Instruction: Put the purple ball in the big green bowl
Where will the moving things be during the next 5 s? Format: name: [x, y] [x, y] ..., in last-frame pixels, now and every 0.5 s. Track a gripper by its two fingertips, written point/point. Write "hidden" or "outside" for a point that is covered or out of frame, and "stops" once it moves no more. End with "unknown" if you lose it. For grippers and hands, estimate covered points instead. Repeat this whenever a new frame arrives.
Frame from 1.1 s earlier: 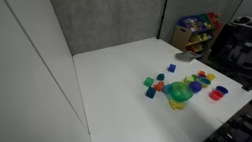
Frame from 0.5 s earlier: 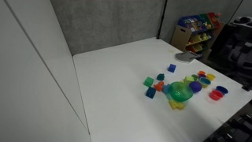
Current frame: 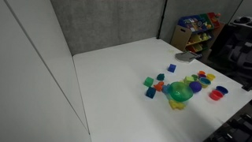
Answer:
gripper: outside/[245, 53] outside/[243, 53] [232, 50]/[220, 56] [217, 62]/[206, 67] [212, 73]/[202, 78] [211, 74]/[200, 78] [215, 72]/[203, 74] [214, 75]/[201, 76] [209, 82]/[197, 84] [205, 83]/[194, 86] [203, 83]/[192, 86]

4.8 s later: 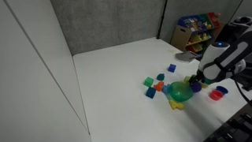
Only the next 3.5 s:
purple ball: [195, 87] [196, 86] [195, 84] [190, 77] [184, 81] [178, 92] [180, 93] [181, 93]
gripper: [203, 83]/[192, 86] [202, 83]/[193, 86] [199, 82]/[192, 84] [194, 73]/[187, 75] [190, 77]/[182, 80] [196, 82]/[185, 86] [204, 73]/[192, 77] [215, 60]/[202, 65]

